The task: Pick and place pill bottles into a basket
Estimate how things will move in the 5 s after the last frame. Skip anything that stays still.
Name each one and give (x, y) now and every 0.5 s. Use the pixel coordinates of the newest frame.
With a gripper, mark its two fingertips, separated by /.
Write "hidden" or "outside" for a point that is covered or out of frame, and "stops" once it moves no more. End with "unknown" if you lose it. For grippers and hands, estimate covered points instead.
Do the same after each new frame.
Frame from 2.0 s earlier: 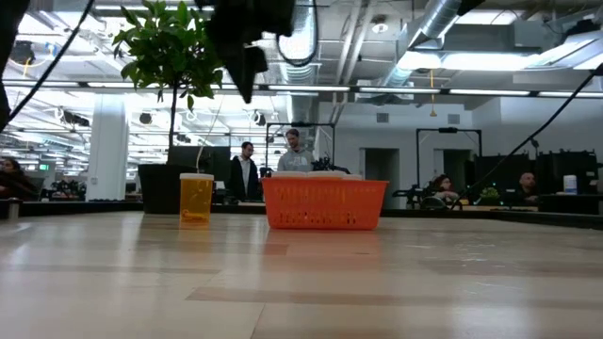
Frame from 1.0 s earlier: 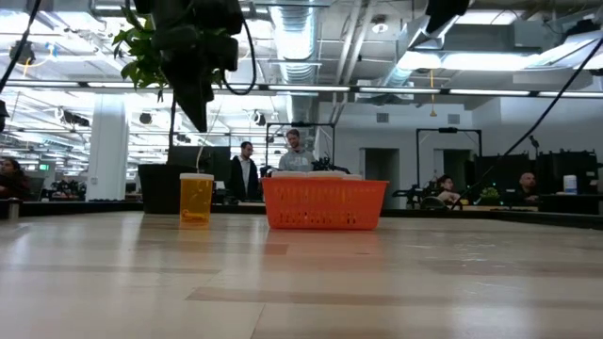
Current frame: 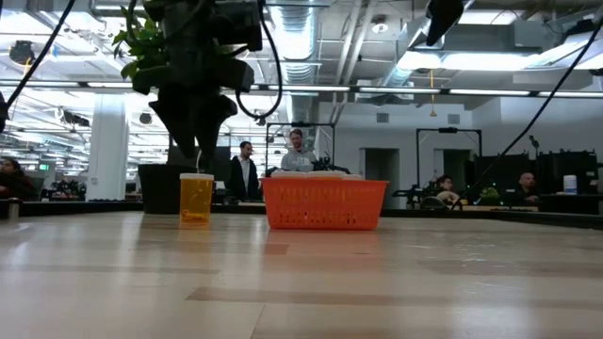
robot's left gripper: (210, 161)/(192, 159) (210, 160)/(193, 160) (209, 161)/(190, 160) (209, 173)/(187, 173) (209, 174)/(188, 174) (205, 183)/(183, 183) (209, 187)/(186, 188) (203, 193)/(182, 193) (206, 192)/(189, 193) (209, 189)/(193, 190) (209, 189)/(194, 189)

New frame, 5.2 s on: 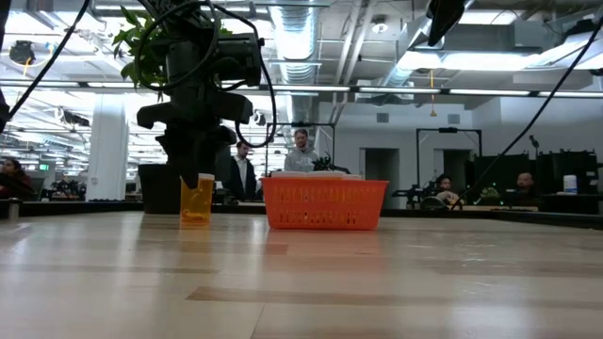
amber pill bottle with white cap: (196, 200) (219, 170) (242, 141) (264, 133) (286, 139) (307, 146) (313, 150) (314, 155) (314, 156) (314, 156) (314, 185)
robot's left gripper: (207, 189)/(195, 189) (208, 185)/(196, 184) (246, 138)/(237, 137) (272, 120)/(265, 118) (306, 124)/(298, 120) (317, 136)/(309, 132) (320, 139)/(312, 136) (319, 144)/(311, 141) (320, 148)/(313, 145) stops
robot's right gripper: (437, 32)/(431, 46) (437, 32)/(431, 46) (440, 32)/(432, 46) (444, 29)/(435, 42) (445, 30)/(434, 43) (445, 29)/(434, 42) (452, 19)/(440, 33) stops

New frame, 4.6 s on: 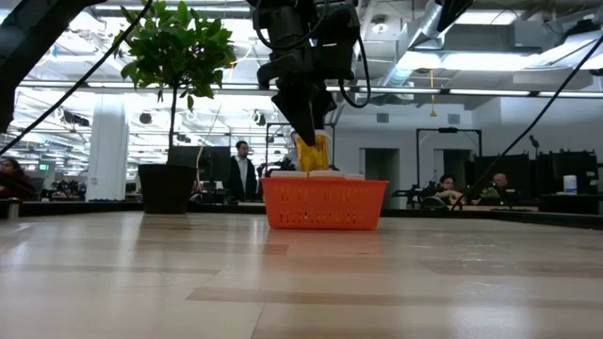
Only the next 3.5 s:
amber pill bottle with white cap: (314, 156) (315, 192) (315, 199) stops
robot's left gripper: (321, 148)/(312, 144) (322, 149)/(311, 144) (297, 138)/(290, 133) (308, 27)/(309, 10) (263, 15)/outside (238, 64)/(236, 40) (214, 93)/(209, 68) (204, 111)/(202, 89)
robot's right gripper: (452, 16)/(440, 32) (452, 16)/(440, 32) (451, 18)/(441, 33) outside outside (489, 3)/(481, 31) (490, 34)/(481, 61) (483, 59)/(469, 88)

